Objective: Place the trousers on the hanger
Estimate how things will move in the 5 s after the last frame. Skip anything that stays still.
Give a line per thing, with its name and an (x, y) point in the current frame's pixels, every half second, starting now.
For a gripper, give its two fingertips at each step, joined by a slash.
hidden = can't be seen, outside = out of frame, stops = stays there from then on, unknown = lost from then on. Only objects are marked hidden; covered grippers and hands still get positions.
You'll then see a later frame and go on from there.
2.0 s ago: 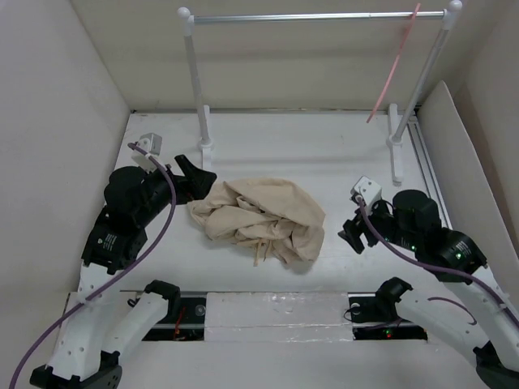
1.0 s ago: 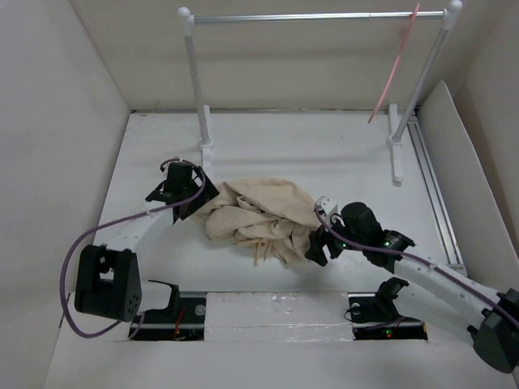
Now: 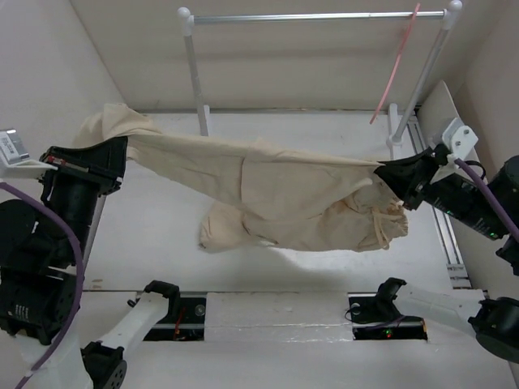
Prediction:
beige trousers: (264, 186) (284, 207) (296, 205) (298, 205) (297, 204) (283, 206) (281, 206) (281, 206) (280, 206) (267, 205) (257, 204)
robot's left gripper: (121, 131)/(123, 129) (179, 138)/(194, 131) (184, 198)/(199, 191) (200, 219)/(214, 207) (196, 187)/(198, 186) (116, 146)/(130, 127) (132, 195)/(145, 175) (137, 207)/(144, 187) (143, 195)/(143, 194) (112, 151)/(113, 149) (118, 121)/(122, 113)
robot's right gripper: (376, 160)/(376, 160) (381, 165)/(381, 165) (361, 179)/(361, 179) (322, 237)/(331, 226) (321, 247)/(333, 233) (316, 244)/(334, 227) (319, 237)/(323, 232) (312, 250)/(320, 237) (310, 250)/(318, 238) (319, 231)/(330, 218) (331, 212)/(346, 200)

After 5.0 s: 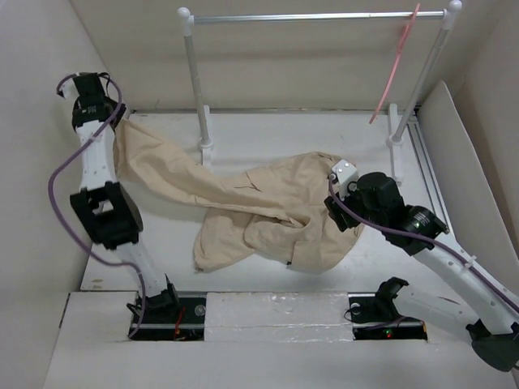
beige trousers: (256, 204) (261, 207) (256, 204) (272, 195) (274, 194) (274, 188) (264, 193) (258, 195) (258, 195) (252, 201) (256, 208)
pink plastic hanger: (398, 62) (398, 62) (398, 62) (413, 67) (391, 57) (405, 66) (398, 64) stops
robot's left gripper: (116, 117)/(119, 112) (160, 165)/(171, 153) (189, 241)/(207, 223) (203, 252)/(218, 240) (217, 256)/(234, 246) (207, 198)/(209, 197) (139, 185)/(141, 183) (125, 200)/(127, 198) (122, 204)/(124, 201) (90, 186)/(92, 184) (112, 190)/(114, 188)
robot's right gripper: (331, 212)/(345, 200) (359, 189)/(383, 188) (335, 180)/(347, 179) (393, 161)/(394, 161) (354, 160)/(378, 158) (356, 207)/(380, 203) (364, 220)/(390, 220) (386, 212)/(405, 223) (389, 206)/(392, 208) (400, 215)/(400, 215) (405, 213)/(405, 213)

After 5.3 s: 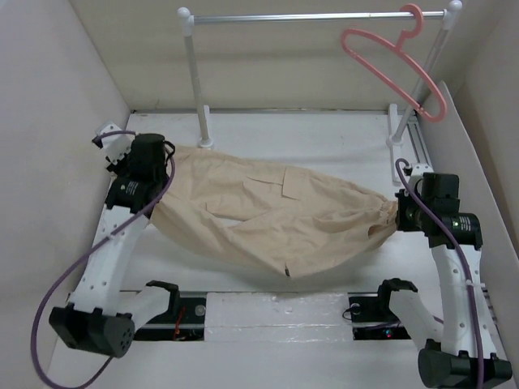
beige trousers: (259, 211) (257, 195) (259, 190) (262, 191) (262, 191) (261, 191) (258, 191) (255, 190) (255, 190) (261, 193) (278, 198)
robot's left gripper: (126, 168)/(128, 166) (103, 131)/(105, 129) (115, 146)/(135, 127) (116, 186)/(127, 169) (132, 180)/(137, 172) (128, 177)/(129, 175) (104, 160)/(105, 158) (115, 184)/(123, 169) (165, 174)/(175, 161) (145, 197)/(152, 182) (160, 213)/(168, 199)
robot's right gripper: (399, 219)/(399, 219) (397, 193)/(397, 193) (373, 171)/(399, 173) (347, 207)/(351, 205) (334, 220)/(345, 214) (331, 228)/(348, 219) (345, 218)/(370, 212) (378, 214)/(404, 220) (381, 221)/(403, 234) (385, 212)/(387, 215) (427, 180)/(427, 181)

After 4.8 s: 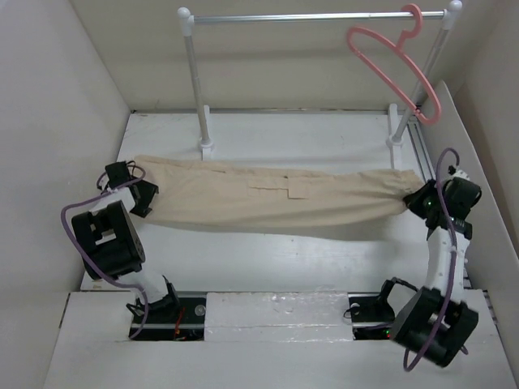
beige trousers: (269, 195) (296, 202) (263, 202) (241, 209) (237, 211) stops
pink plastic hanger: (397, 64) (397, 64) (397, 64) (397, 64) (397, 64) (397, 64) (397, 64) (397, 64) (394, 64) (385, 60) (376, 66)
robot's left gripper: (149, 208)/(156, 194) (173, 228)/(186, 210) (154, 155)/(172, 137) (122, 146)/(145, 124) (162, 191)/(179, 181) (186, 214)/(199, 206) (188, 177)/(204, 167) (276, 203)/(278, 203) (272, 203)/(274, 203) (264, 204)/(269, 204) (266, 158)/(285, 159)
robot's right gripper: (408, 198)/(409, 199) (432, 164)/(432, 164) (301, 155)/(302, 155) (176, 211)/(196, 192) (273, 197)/(273, 197) (311, 232)/(311, 232) (307, 212)/(320, 202) (418, 61)/(451, 50) (407, 96)/(433, 88) (399, 96)/(400, 96) (401, 108)/(402, 107)

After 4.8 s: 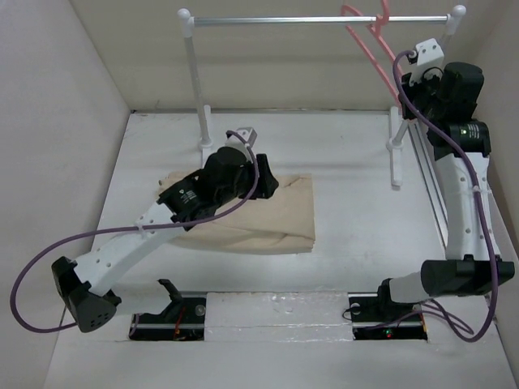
pink plastic hanger: (380, 53) (366, 90) (339, 125) (328, 145) (326, 150) (318, 156) (323, 157) (322, 203) (320, 218) (315, 215) (313, 214)
robot's left gripper: (261, 181)/(277, 183) (296, 134)/(319, 134) (319, 133)/(343, 131) (320, 140)/(332, 139) (324, 151)/(327, 151) (313, 148)/(328, 145) (318, 152)/(320, 151) (303, 185)/(305, 184) (306, 191)/(308, 190) (294, 196)/(296, 195) (292, 196)/(294, 195)
robot's right gripper: (401, 93)/(402, 93) (387, 139)/(388, 139) (358, 191)/(359, 190) (356, 194)/(357, 193) (358, 202)/(358, 202) (353, 207)/(354, 207) (349, 211)/(358, 206) (335, 220)/(359, 203) (335, 219)/(337, 217) (318, 225)/(327, 220) (303, 226)/(315, 223)

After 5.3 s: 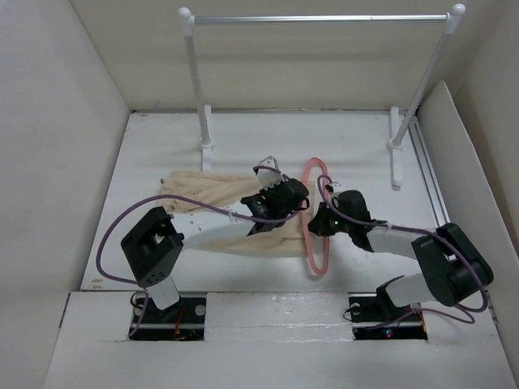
beige trousers: (238, 213) (260, 215) (277, 217) (279, 219) (278, 221) (278, 224) (285, 215) (296, 197) (295, 190) (314, 158) (333, 135)
pink plastic hanger: (313, 213) (293, 208) (281, 207) (276, 208) (276, 211) (277, 212) (287, 196) (302, 168) (301, 161) (320, 124) (348, 91)
robot's left gripper: (290, 195)/(292, 194) (269, 187)/(271, 186) (256, 190)/(258, 189) (261, 186)/(263, 185) (265, 186)/(268, 186) (273, 185)/(276, 186) (288, 165)/(291, 165) (293, 138)/(296, 138) (293, 137)/(296, 136) (240, 98)/(280, 86) (218, 152)/(253, 144)
robot's right gripper: (306, 227)/(306, 227) (332, 211)/(332, 211) (356, 214)/(356, 214) (355, 220)/(355, 220) (355, 222)/(355, 222) (348, 202)/(364, 198) (304, 214)/(318, 200) (283, 194)/(298, 190) (276, 202)/(279, 202) (285, 160)/(287, 160) (350, 99)/(351, 101)

